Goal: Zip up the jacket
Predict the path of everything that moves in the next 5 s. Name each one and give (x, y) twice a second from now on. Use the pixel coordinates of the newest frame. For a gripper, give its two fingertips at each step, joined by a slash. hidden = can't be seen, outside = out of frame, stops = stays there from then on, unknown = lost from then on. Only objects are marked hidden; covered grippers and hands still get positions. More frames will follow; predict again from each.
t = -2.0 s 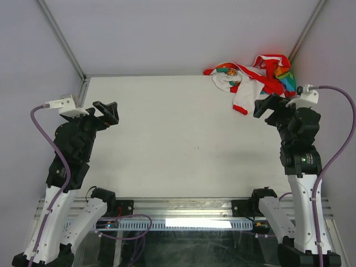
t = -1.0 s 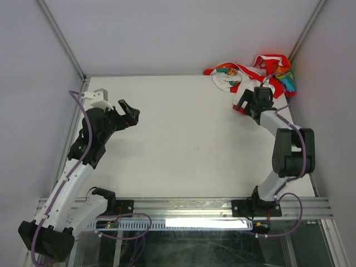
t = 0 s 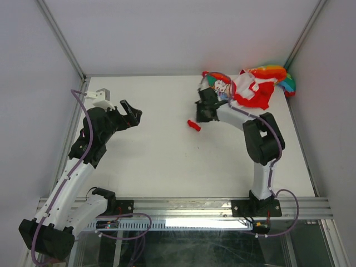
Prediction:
rainbow and white jacket with red hood: (244, 91) (184, 152) (194, 143) (210, 130) (211, 127) (194, 106) (171, 78) (155, 73) (163, 126) (169, 146) (170, 144)
robot's left gripper: (122, 115)/(140, 111) (122, 115)/(140, 111) (132, 118)/(150, 115) (145, 119)/(160, 115) (167, 137)/(179, 130) (180, 131)/(181, 130) (143, 60)/(144, 60) (120, 51)/(120, 51) (176, 155)/(176, 155) (176, 142)/(187, 152) (156, 130)/(170, 132)
robot's right gripper: (198, 121)/(198, 121) (164, 154)/(164, 154) (227, 135)/(227, 135) (215, 91)/(215, 91) (211, 99)/(211, 99) (214, 98)/(214, 98) (221, 53)/(221, 53) (226, 37)/(226, 37) (231, 119)/(231, 119) (224, 119)/(239, 120) (195, 140)/(208, 141)

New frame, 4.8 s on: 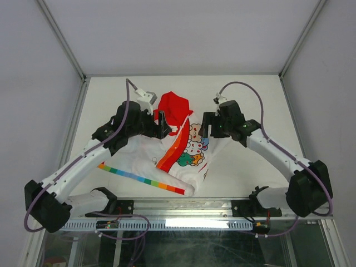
rainbow and white jacket with red hood: (169, 146) (172, 140) (177, 135) (180, 133) (181, 133) (184, 133) stops
robot's left gripper: (158, 126)/(171, 130) (154, 136)/(168, 136) (139, 128)/(153, 126) (133, 142)/(145, 141) (135, 150)/(142, 149) (160, 148)/(161, 148) (180, 156)/(189, 156) (175, 147)/(184, 146) (172, 152)/(179, 151) (177, 145)/(183, 144) (171, 138)/(179, 136)
robot's right gripper: (200, 133)/(214, 133) (201, 136)/(213, 139) (213, 111)/(226, 115) (205, 121)/(218, 124) (196, 130)/(209, 131) (197, 131)/(209, 131) (194, 139)/(205, 138) (191, 146)/(203, 144) (200, 145)/(200, 145) (193, 157)/(193, 157) (190, 164)/(190, 164)

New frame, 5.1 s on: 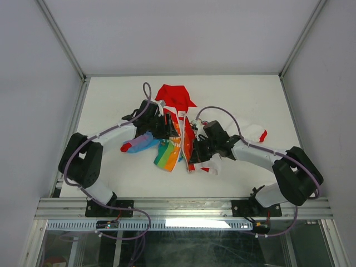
robot's left gripper: (169, 138)/(178, 136) (176, 143)/(183, 139) (183, 147)/(186, 144) (187, 144)/(187, 144) (188, 143)/(188, 143) (188, 142)/(188, 142) (177, 136)/(183, 139) (171, 141)/(177, 152) (180, 142)/(182, 152) (183, 146)/(183, 147) (177, 149)/(179, 155)
robot's right gripper: (189, 163)/(189, 163) (185, 158)/(185, 158) (184, 157)/(184, 157) (185, 157)/(191, 156) (183, 156)/(188, 155) (186, 159)/(186, 159) (185, 154)/(185, 154) (187, 152)/(187, 152) (187, 153)/(187, 153) (187, 152)/(187, 152) (188, 149)/(188, 149)

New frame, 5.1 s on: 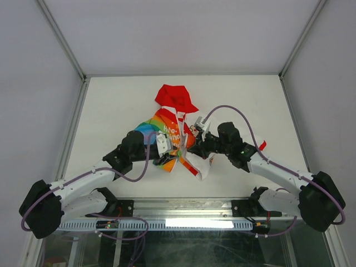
robot's left gripper: (177, 148)/(179, 156) (177, 140)/(180, 149) (183, 144)/(183, 150) (181, 146)/(181, 146) (178, 148)/(179, 151) (176, 147)/(180, 155) (183, 136)/(187, 142) (183, 139)/(186, 143) (185, 142)/(186, 142) stops

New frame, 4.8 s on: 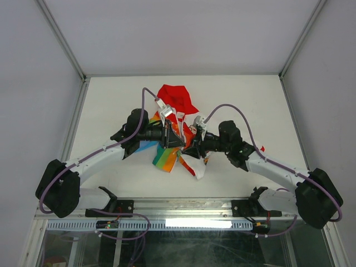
robot's left gripper: (186, 144)/(186, 144) (184, 140)/(185, 141) (161, 131)/(176, 136) (149, 148)/(167, 150) (153, 160)/(171, 161) (162, 163)/(172, 166) (163, 164)/(171, 167) (163, 168)/(168, 170) (166, 162)/(166, 162) (172, 142)/(172, 142) (176, 142)/(176, 142)
robot's right gripper: (181, 151)/(183, 148) (182, 150)/(182, 150) (186, 150)/(186, 150) (187, 151)/(187, 151) (188, 153)/(188, 153) (189, 153)/(189, 153) (190, 154)/(190, 154) (190, 154)/(190, 154) (190, 154)/(190, 154) (187, 150)/(187, 150) (184, 151)/(184, 151)

